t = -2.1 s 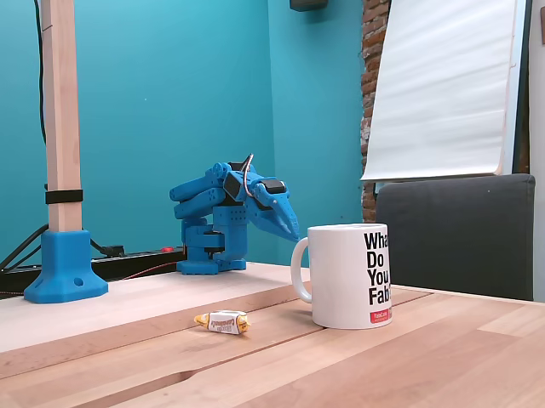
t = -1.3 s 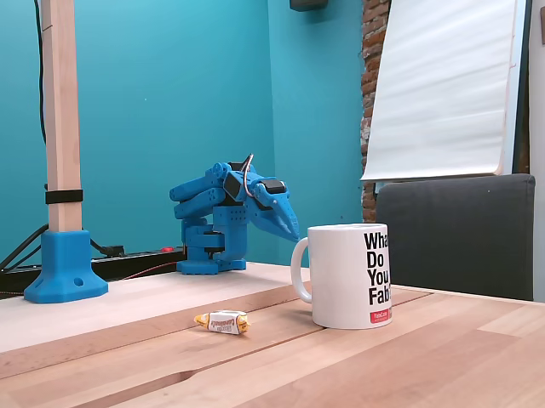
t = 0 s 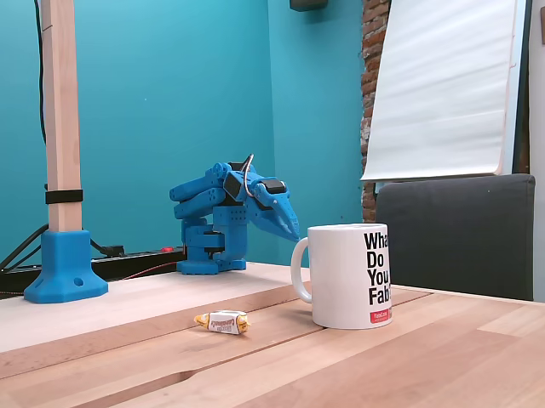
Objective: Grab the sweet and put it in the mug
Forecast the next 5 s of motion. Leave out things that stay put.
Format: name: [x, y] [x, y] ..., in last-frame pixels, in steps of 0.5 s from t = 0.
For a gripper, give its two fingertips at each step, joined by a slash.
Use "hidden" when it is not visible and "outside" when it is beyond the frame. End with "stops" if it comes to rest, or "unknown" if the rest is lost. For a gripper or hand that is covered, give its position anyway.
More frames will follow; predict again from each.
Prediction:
blue robot gripper: [298, 237]/[296, 241] [285, 219]/[284, 222] [268, 208]/[268, 211] [249, 218]/[252, 219] [243, 234]/[246, 236] [247, 246]/[250, 248] [251, 258]/[255, 259] [222, 276]/[227, 277] [221, 271]/[226, 272] [206, 282]/[226, 283] [181, 286]/[226, 286]

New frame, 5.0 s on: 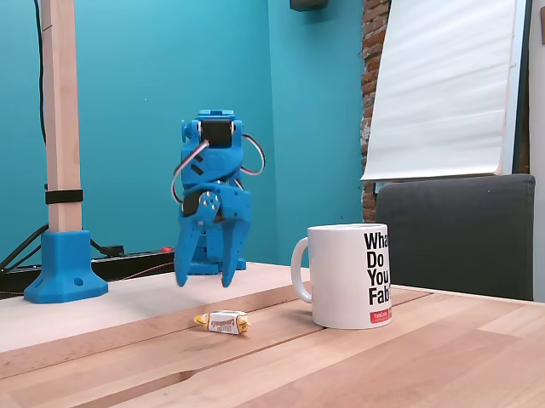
blue robot gripper: [181, 286]/[226, 286] [175, 295]/[230, 296] [192, 303]/[244, 303] [193, 307]/[245, 306] [193, 310]/[245, 310] [194, 315]/[245, 313] [195, 320]/[246, 318] [195, 326]/[247, 322] [195, 326]/[247, 322] [195, 326]/[247, 322] [216, 326]/[247, 322]

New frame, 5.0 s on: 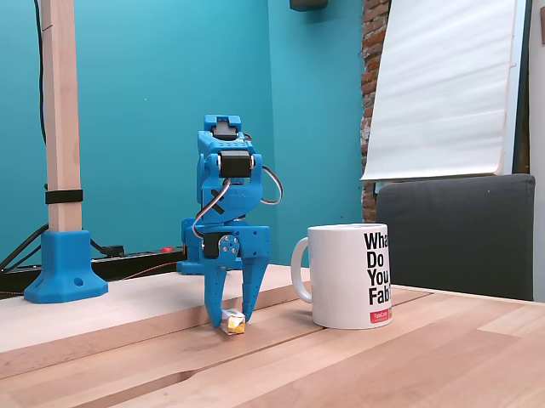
blue robot gripper: [216, 326]/[247, 322] [226, 322]/[248, 318] [228, 321]/[248, 317] [216, 320]/[248, 317] [201, 319]/[248, 317] [186, 318]/[248, 317] [167, 318]/[232, 318] [167, 318]/[232, 318] [185, 318]/[246, 318] [186, 316]/[248, 317] [186, 322]/[248, 322]

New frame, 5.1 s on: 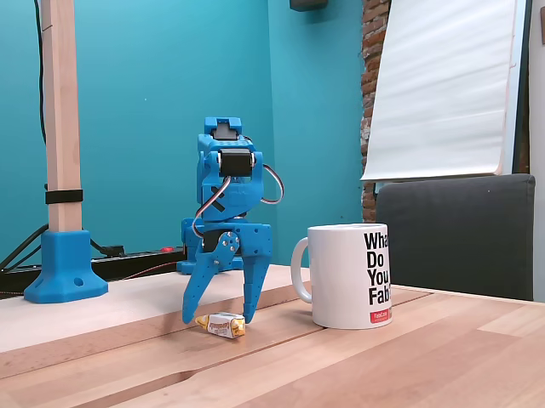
white and gold wrapped sweet: [222, 325] [222, 325] [226, 324] [243, 322] [272, 256] [301, 200] [331, 191] [354, 184] hidden hidden hidden
blue robot gripper: [186, 323]/[248, 323] [187, 323]/[248, 323] [208, 326]/[248, 323] [228, 326]/[249, 322] [259, 260]/[278, 258] [290, 206]/[306, 206] [321, 196]/[332, 197] [345, 189]/[353, 190] [338, 185]/[353, 192] [320, 172]/[325, 175] [304, 199]/[306, 201]

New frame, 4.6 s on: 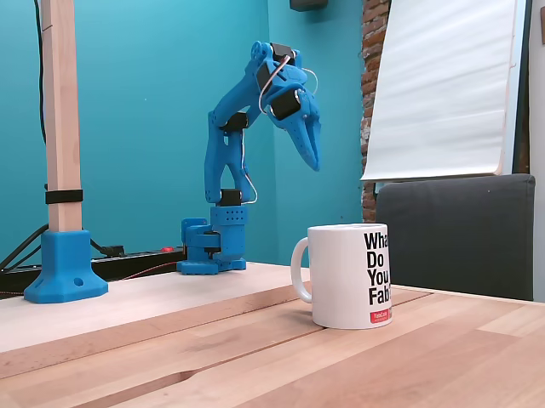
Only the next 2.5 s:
blue robot gripper: [316, 169]/[318, 171] [301, 206]/[303, 208] [286, 244]/[288, 245] [277, 270]/[279, 272] [275, 277]/[278, 278] [276, 278]/[278, 279]

